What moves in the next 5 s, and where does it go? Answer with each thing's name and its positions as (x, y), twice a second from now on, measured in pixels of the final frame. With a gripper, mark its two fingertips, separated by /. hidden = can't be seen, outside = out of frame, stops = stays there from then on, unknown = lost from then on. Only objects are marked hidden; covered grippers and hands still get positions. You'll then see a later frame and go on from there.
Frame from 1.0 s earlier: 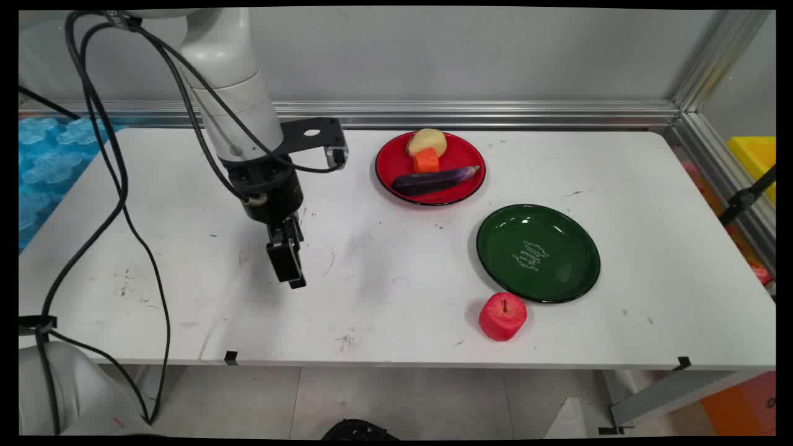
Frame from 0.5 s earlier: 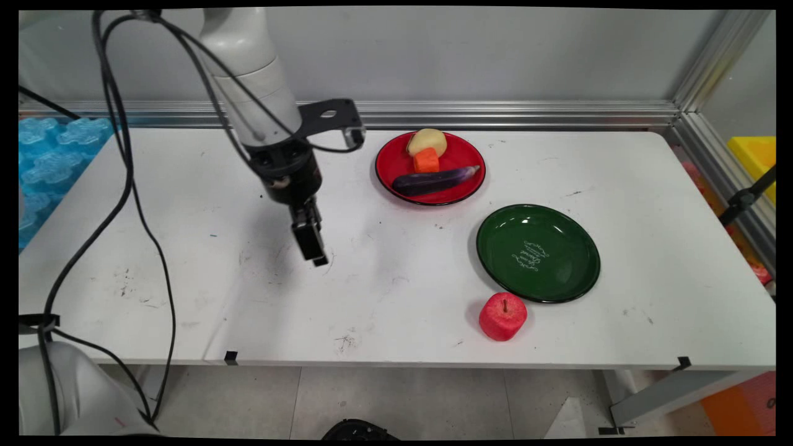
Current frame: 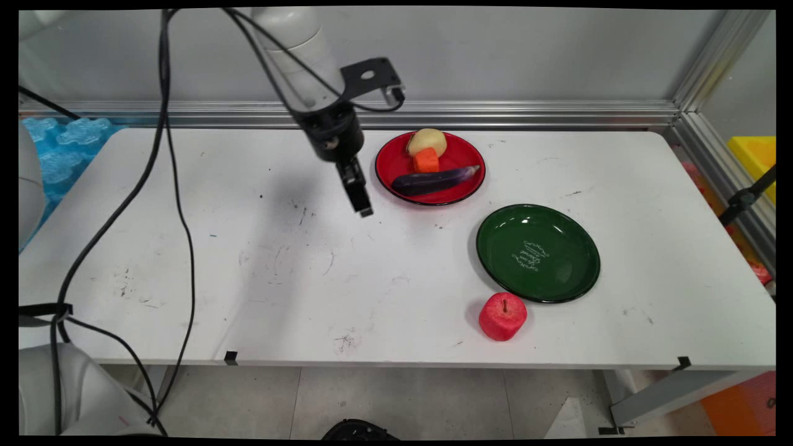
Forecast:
purple eggplant: (434, 182) (434, 182) (434, 182) (434, 182) (434, 182) (434, 182) (437, 179) (447, 172) (447, 193) (430, 224) (412, 249)
robot gripper: (367, 214)/(362, 182) (387, 184)/(380, 159) (396, 182)/(390, 157) (408, 186)/(402, 163) (415, 192)/(410, 168) (414, 190)/(411, 174) (418, 188)/(415, 173) (428, 181)/(425, 167) (425, 199)/(422, 185) (403, 231)/(402, 215) (382, 259)/(384, 241)

